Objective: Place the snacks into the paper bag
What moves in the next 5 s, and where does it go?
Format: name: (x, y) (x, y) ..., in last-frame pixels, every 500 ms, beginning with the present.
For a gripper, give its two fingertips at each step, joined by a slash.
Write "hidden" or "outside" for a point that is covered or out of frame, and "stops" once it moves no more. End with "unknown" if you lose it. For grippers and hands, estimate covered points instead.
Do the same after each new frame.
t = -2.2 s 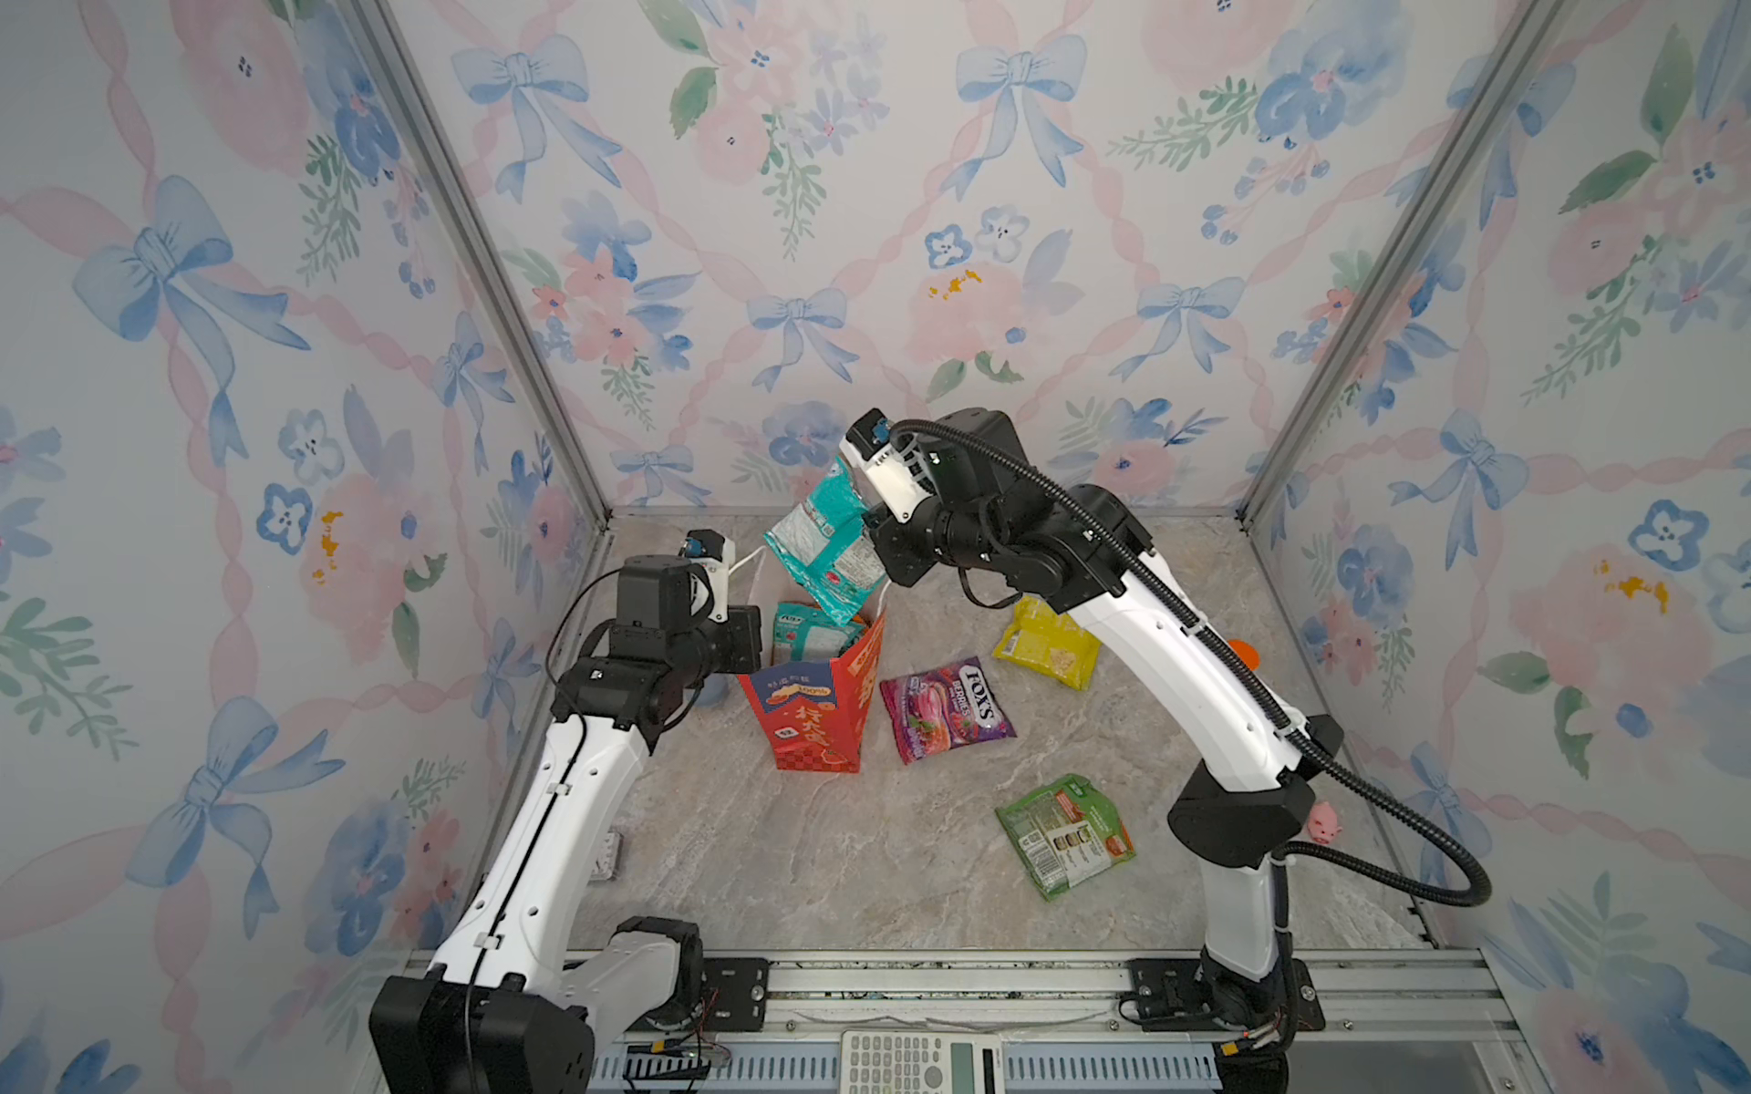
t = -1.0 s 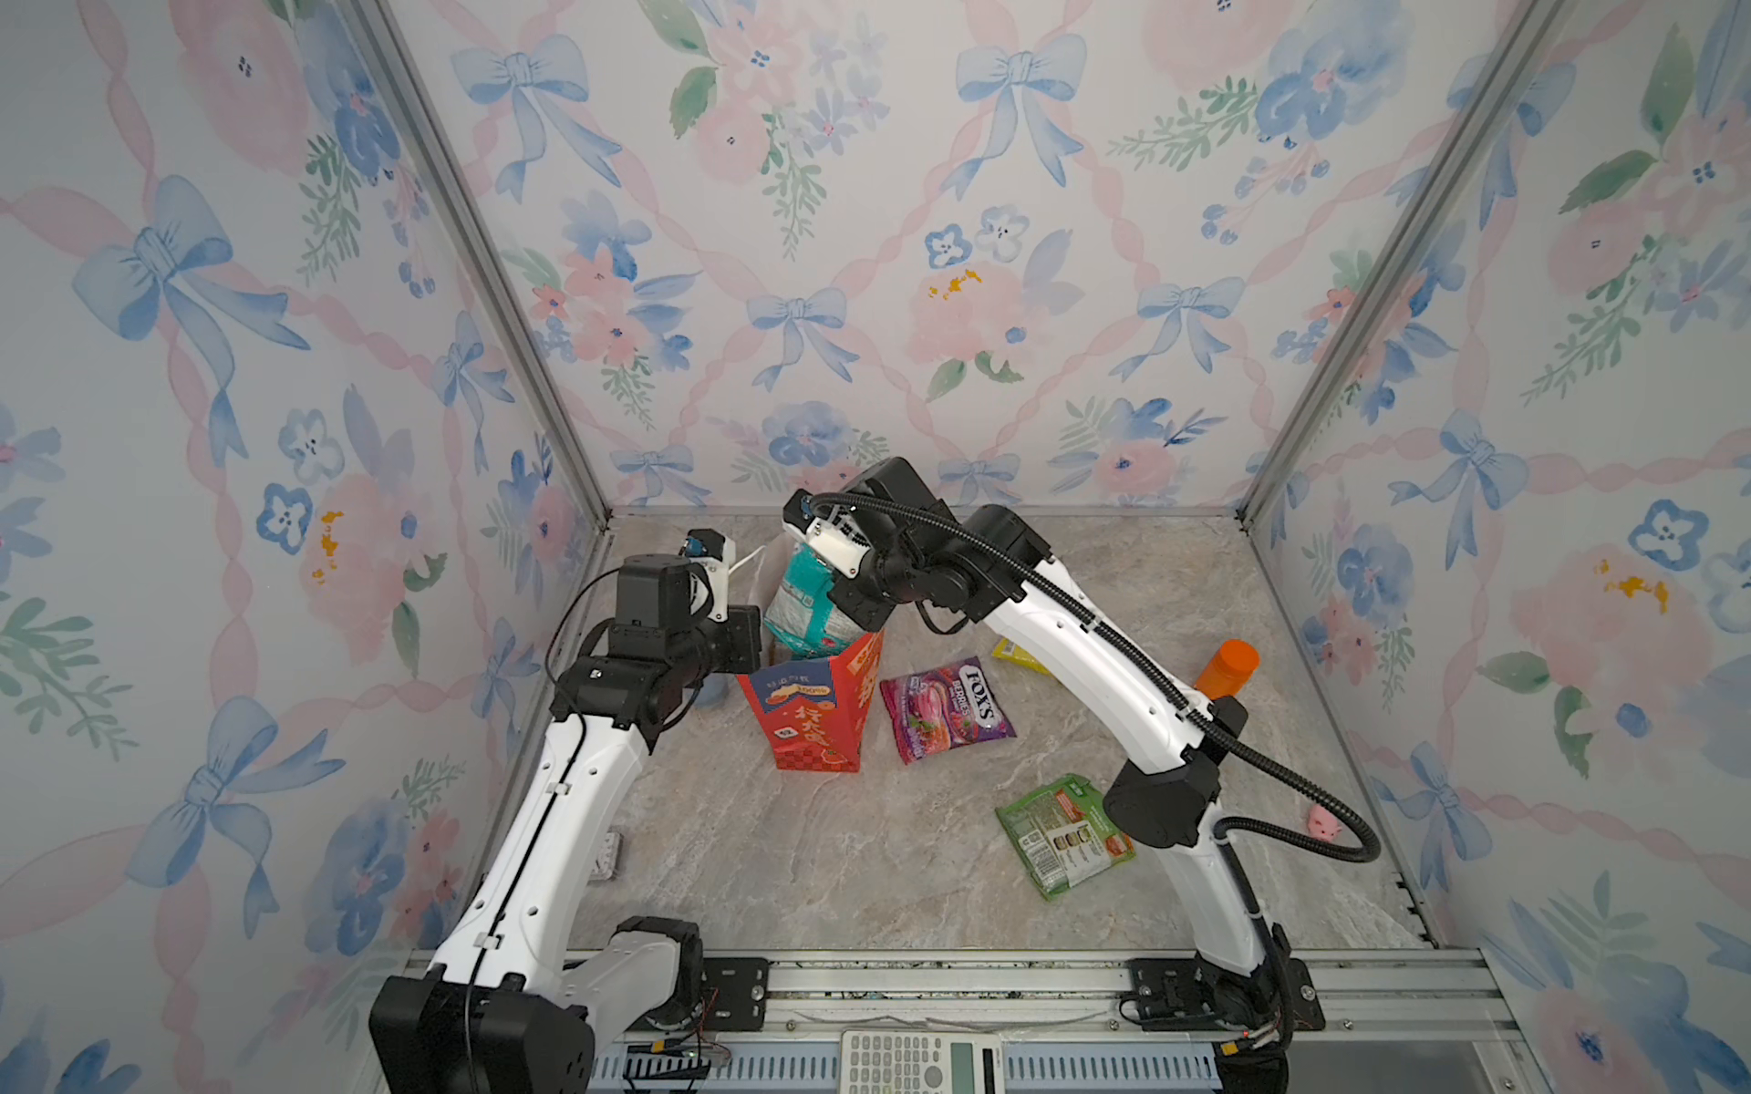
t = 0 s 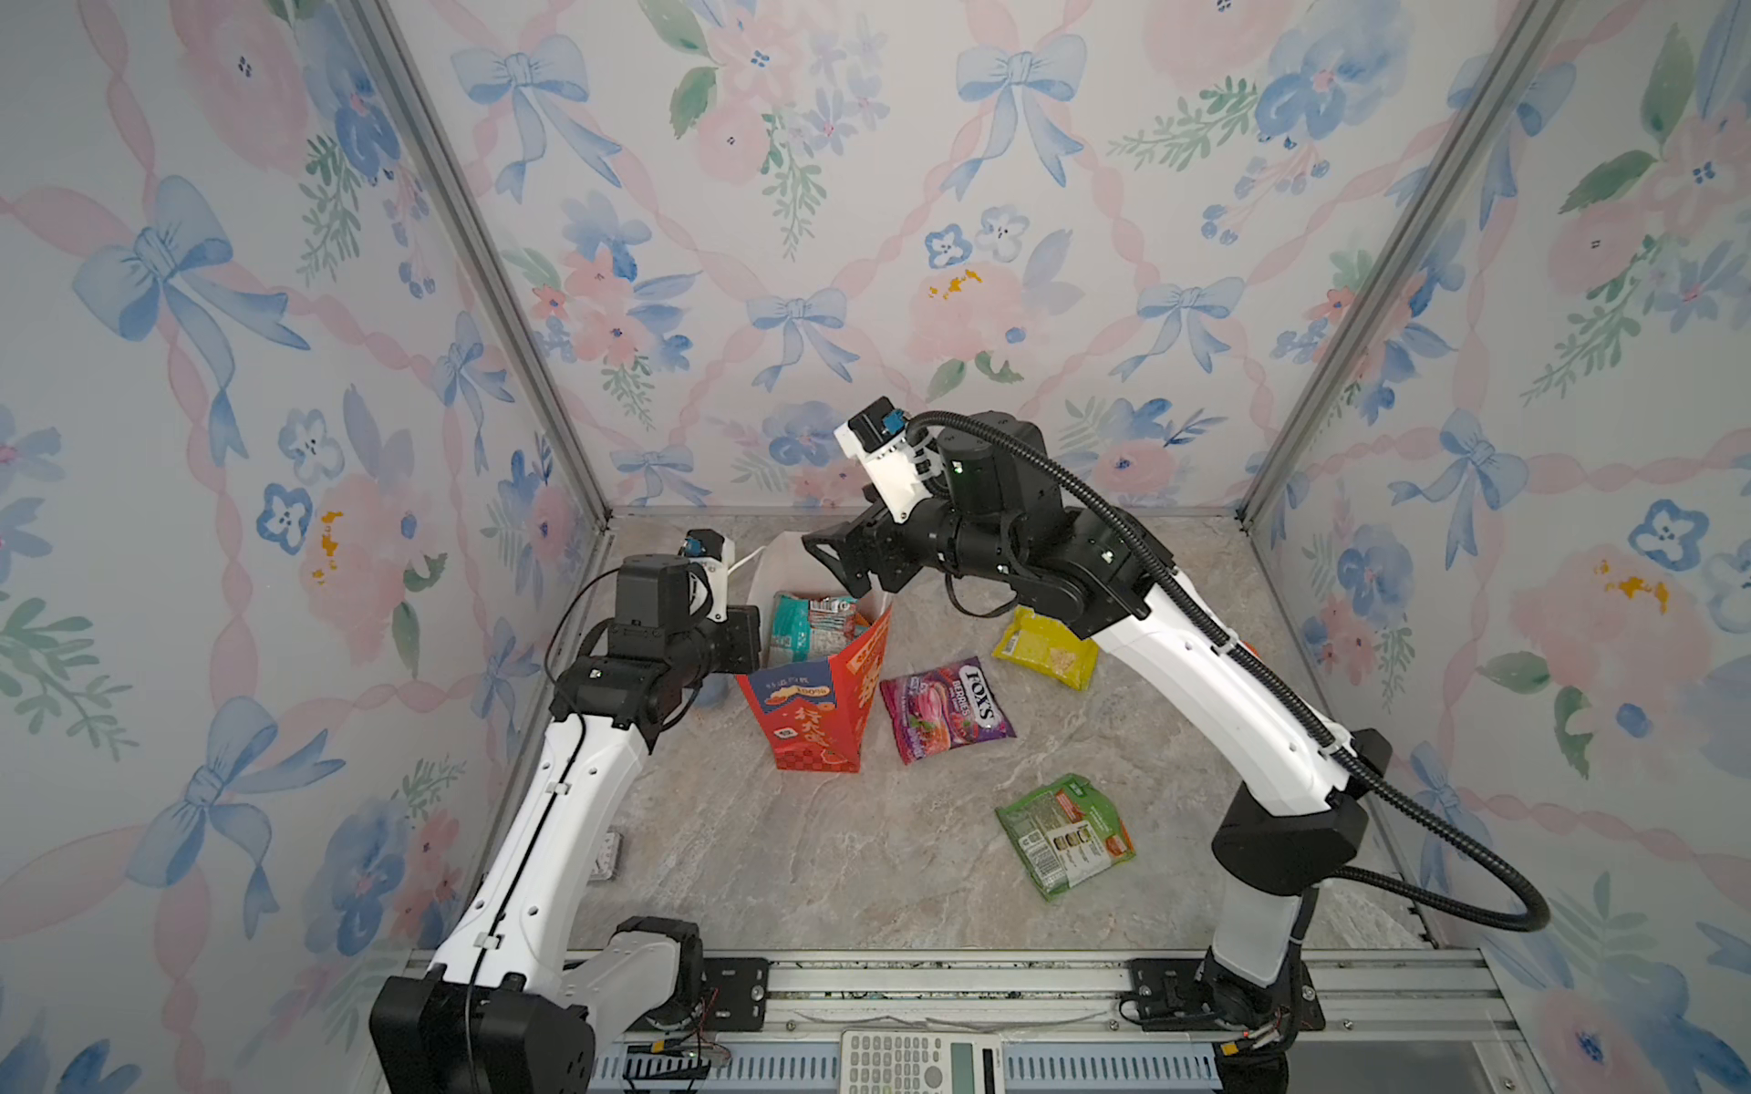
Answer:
robot's right gripper: (808, 539)/(866, 492) (980, 582)/(1034, 576) (1012, 649)/(1054, 651) (982, 677)/(1017, 677) (971, 688)/(1004, 687) (970, 695)/(987, 695) (977, 693)/(978, 693) (974, 673)/(976, 673) (962, 639)/(963, 639) (987, 672)/(1012, 674) (1004, 717)/(1037, 736)

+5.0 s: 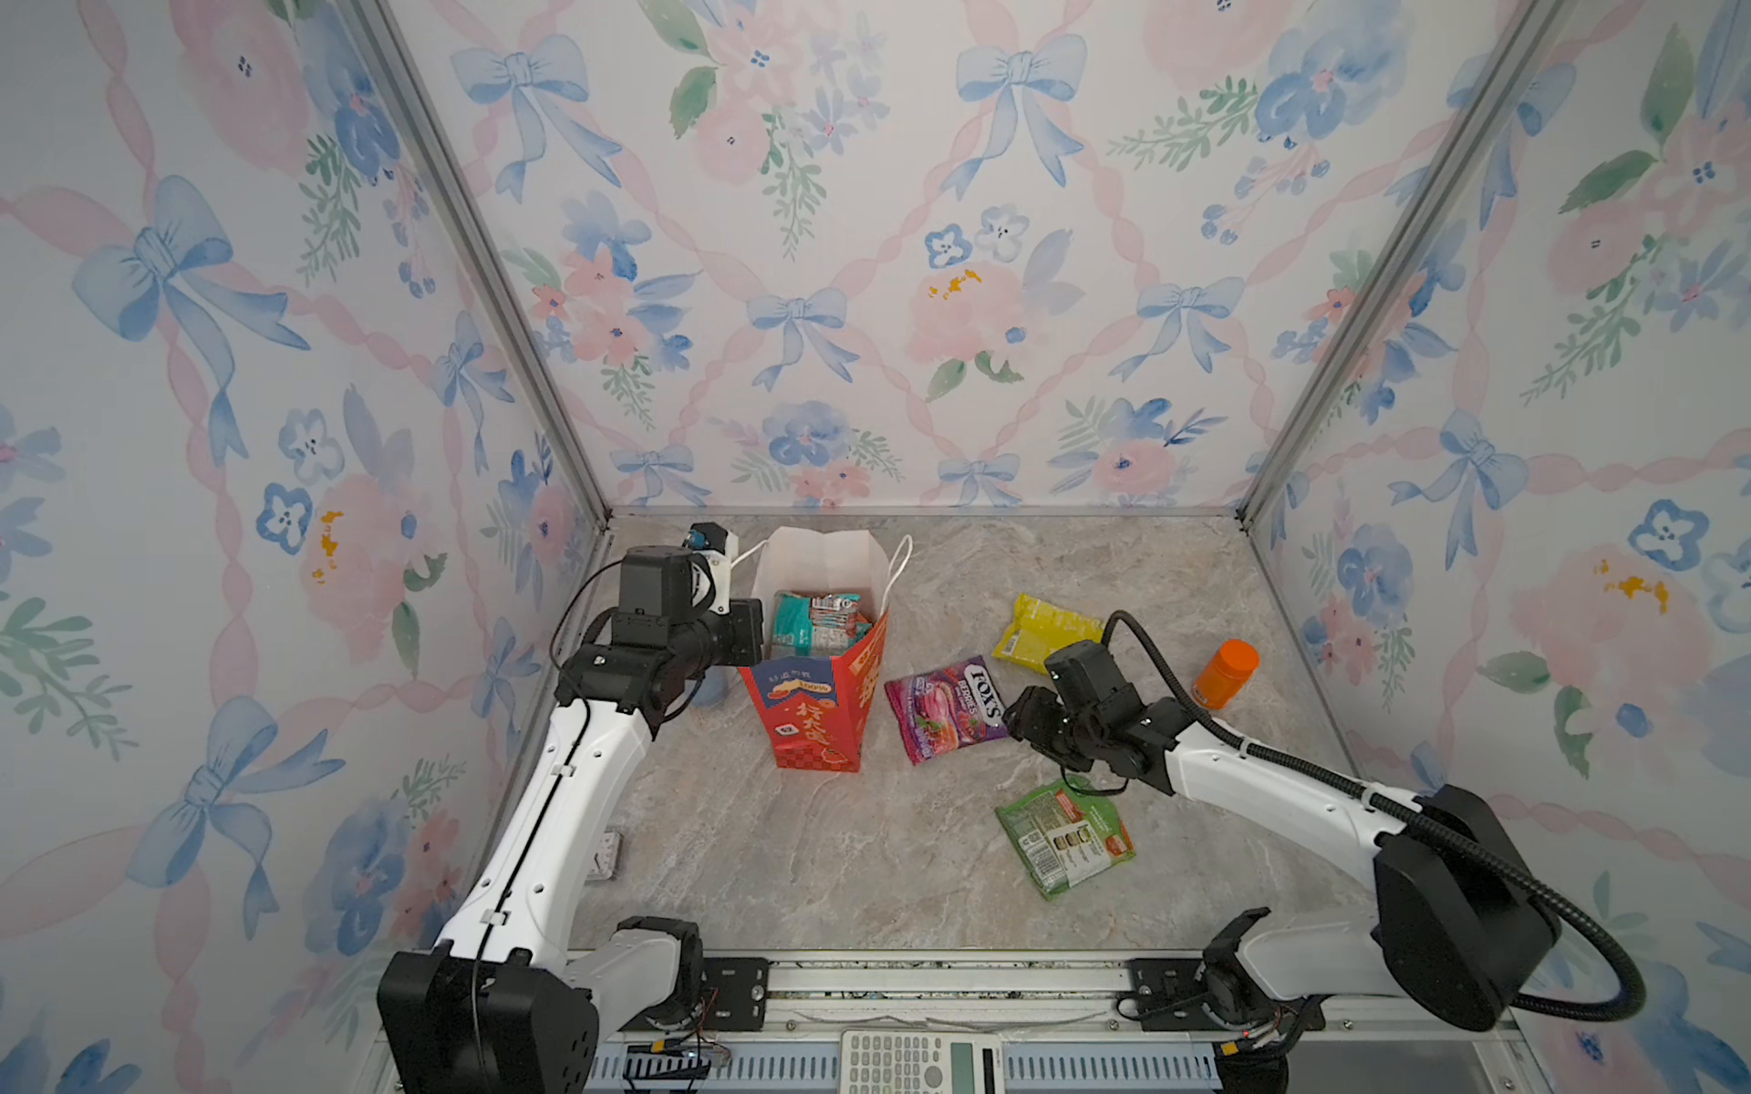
purple Fox's candy packet: (949, 708) (949, 708) (947, 706) (940, 703) (958, 688) (973, 670) (987, 647) (977, 598) (960, 531) (930, 487) (901, 444)
robot's right gripper: (1004, 717)/(1037, 736) (992, 718)/(1021, 743) (982, 717)/(1007, 742) (988, 714)/(993, 720) (1012, 691)/(1013, 692) (1002, 650)/(1004, 651) (994, 618)/(995, 618) (984, 571)/(986, 571) (967, 501)/(968, 500) (950, 457)/(951, 456) (907, 407)/(909, 407)

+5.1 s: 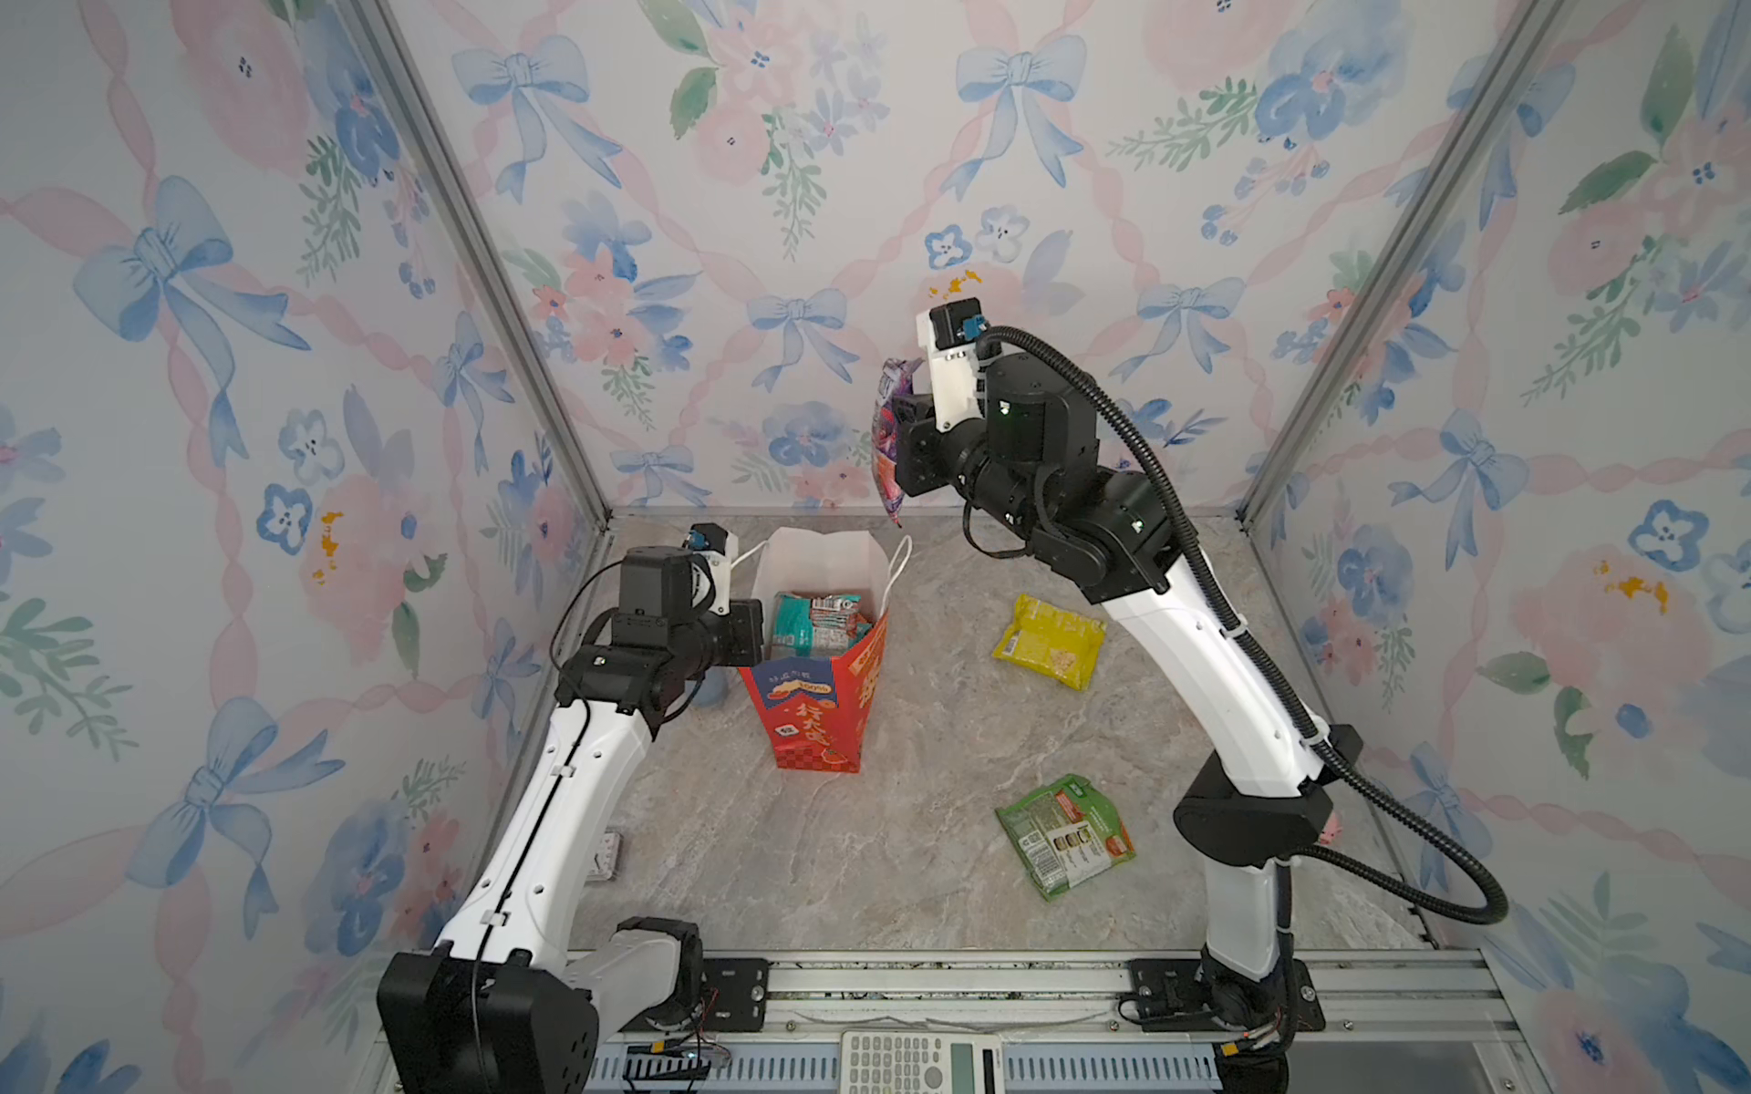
purple Fox's candy packet: (895, 435) (859, 484) (823, 534) (798, 575) (794, 593) (797, 599) (804, 613) stops
robot's right gripper: (894, 402)/(895, 401) (830, 452)/(832, 451) (806, 522)/(807, 522) (791, 564)/(792, 564) (795, 570)/(797, 569) (804, 569)/(806, 569) (809, 552)/(859, 543) (818, 543)/(868, 531) (961, 521)/(1014, 521) (1073, 603)/(1124, 623) (1092, 633)/(1136, 656)

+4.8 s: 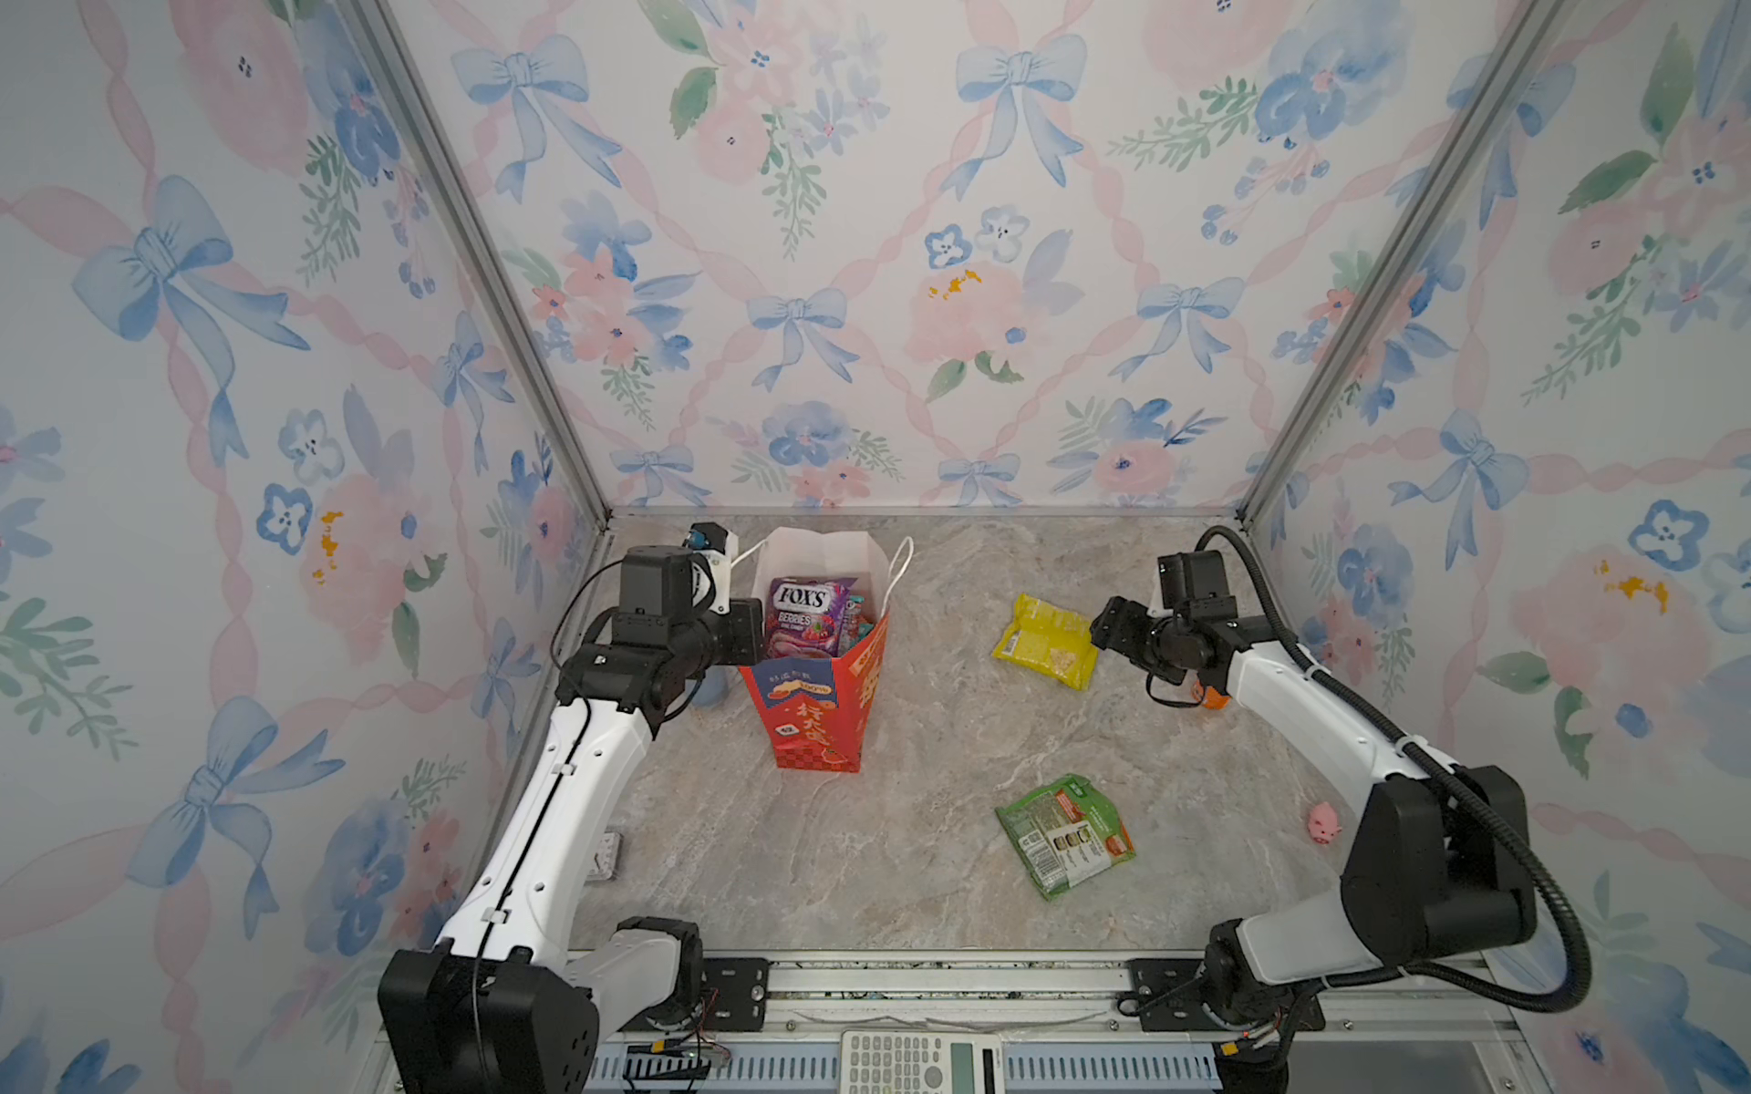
yellow snack packet: (1048, 643) (1048, 641) (1047, 639) (1041, 631) (1037, 626) (1037, 626) (1034, 625) (1032, 623) (1030, 607) (1010, 558) (955, 490)
robot's right gripper: (1094, 627)/(1141, 651) (1076, 645)/(1116, 667) (1073, 642)/(1096, 657) (1082, 649)/(1083, 650) (1073, 627)/(1101, 647) (1069, 647)/(1094, 669) (1065, 622)/(1088, 643) (1074, 634)/(1075, 635) (1063, 594)/(1064, 595) (1030, 538)/(1031, 538) (994, 463)/(996, 463)

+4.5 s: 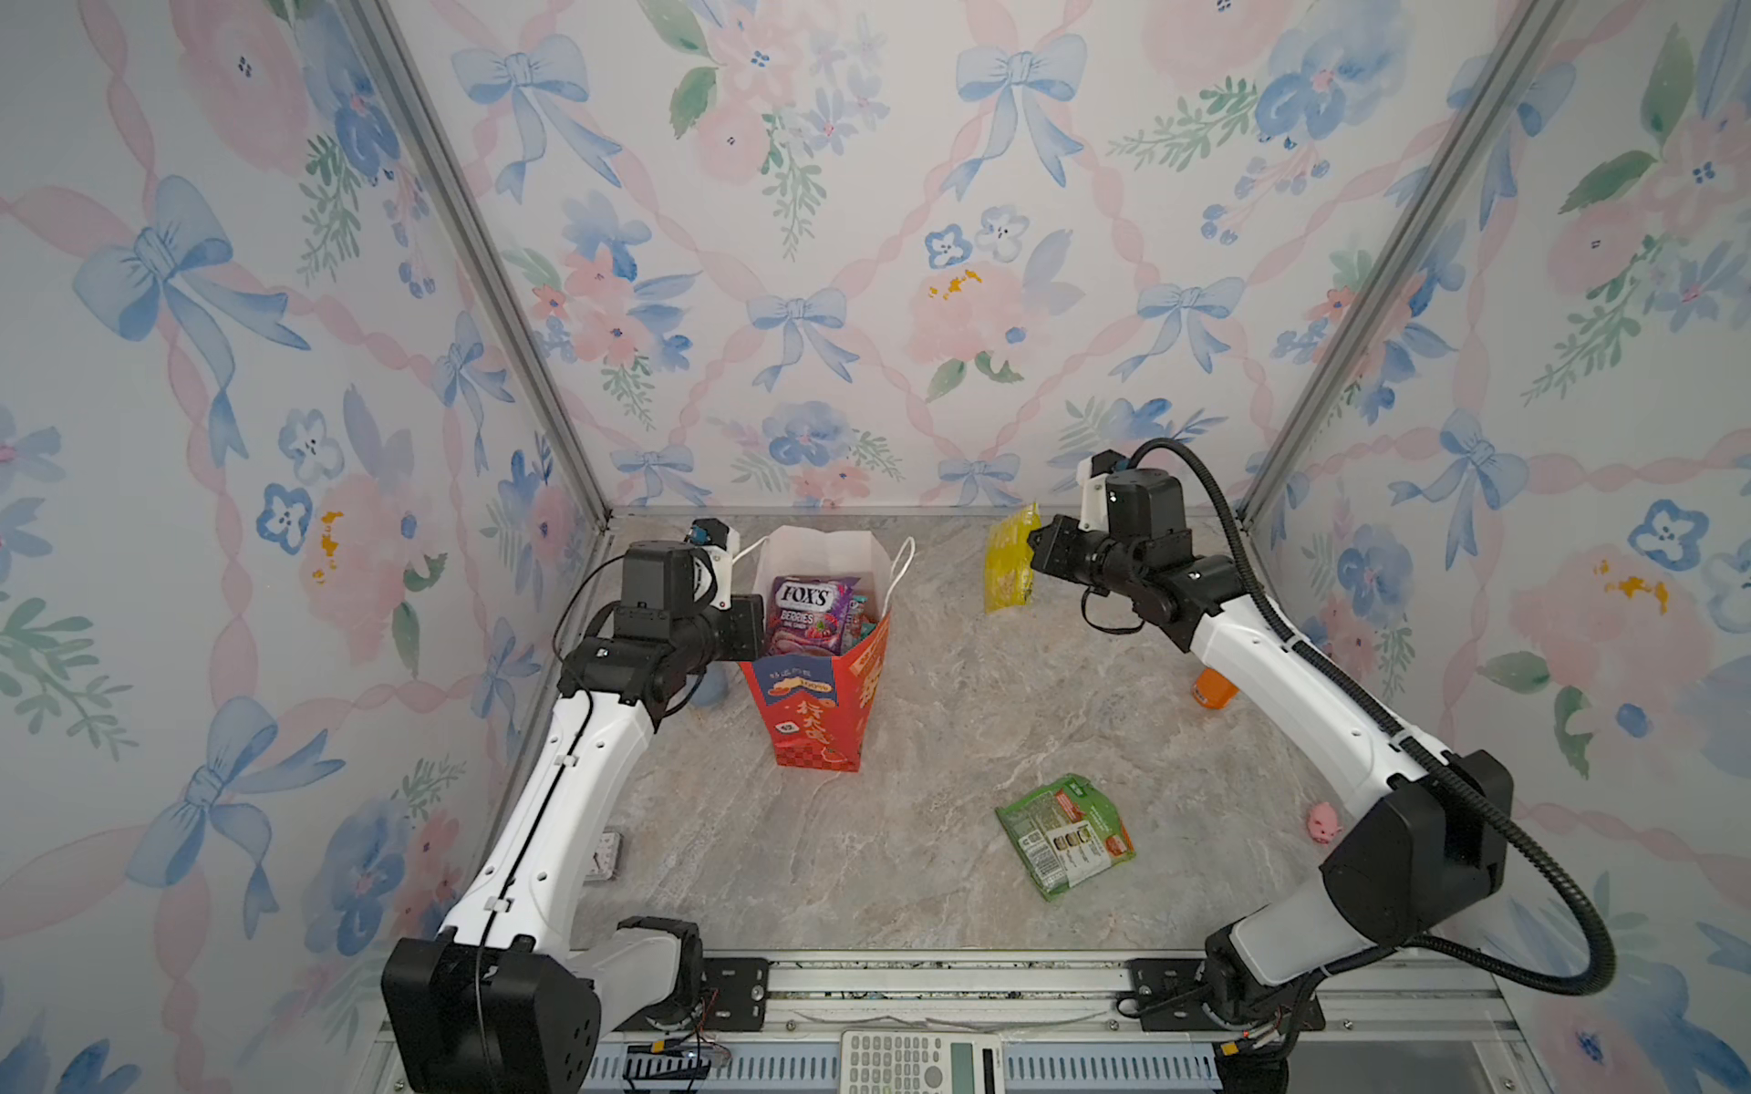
yellow snack packet: (1010, 558) (955, 490) (899, 473) (842, 535) (807, 578) (807, 594) (807, 607) stops
robot's right gripper: (1030, 538)/(1031, 538) (994, 463)/(996, 463) (891, 443)/(892, 443) (832, 505)/(834, 505) (826, 549)/(828, 548) (829, 544)/(871, 539) (853, 520)/(892, 513) (804, 567)/(832, 554) (809, 615)/(833, 601) (800, 610)/(830, 596) (858, 553)/(895, 538)

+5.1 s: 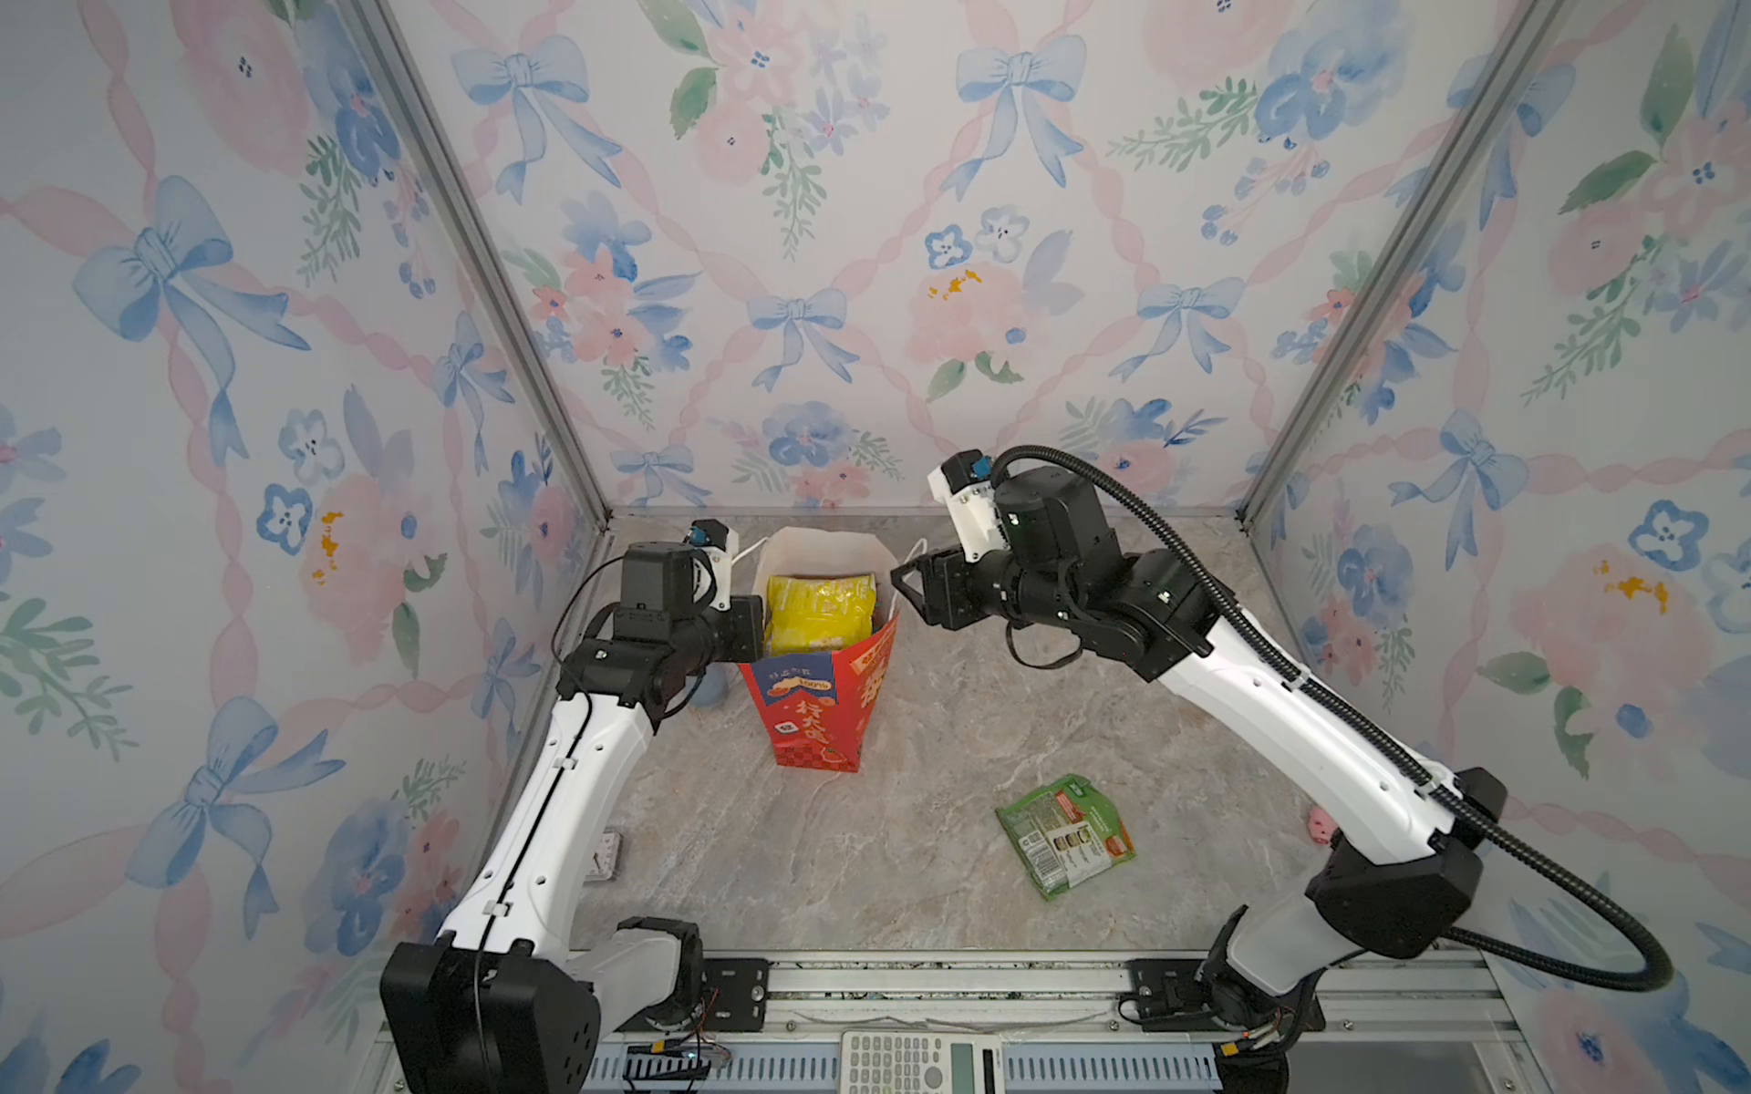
green snack packet: (1064, 834) (1064, 834) (1061, 832) (1056, 829) (996, 796) (977, 777) stops
robot's right gripper: (894, 574)/(932, 562) (1048, 753)/(1111, 770) (1063, 823)/(1122, 862) (1044, 817)/(1100, 855) (977, 766)/(1033, 778) (932, 710)/(983, 712) (1005, 744)/(1048, 756) (1009, 778)/(1048, 793) (994, 777)/(1030, 791) (1001, 773)/(1003, 775) (1014, 707)/(1017, 707)

